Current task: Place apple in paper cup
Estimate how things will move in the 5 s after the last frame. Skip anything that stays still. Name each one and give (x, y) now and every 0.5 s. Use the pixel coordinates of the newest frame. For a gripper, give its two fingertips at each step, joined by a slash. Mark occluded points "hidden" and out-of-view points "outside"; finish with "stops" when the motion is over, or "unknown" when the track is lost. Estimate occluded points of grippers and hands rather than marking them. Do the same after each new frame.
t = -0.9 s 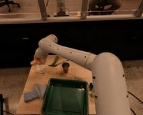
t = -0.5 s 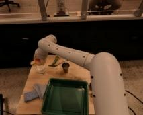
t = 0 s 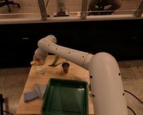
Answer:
red-yellow apple: (37, 61) (37, 61) (38, 63) (39, 65) (41, 67) stops
robot gripper: (34, 60)/(41, 64) (33, 59)/(41, 64) (32, 58)/(43, 65) (32, 57)/(45, 65) (31, 55)/(47, 66) (32, 55)/(47, 64) stops

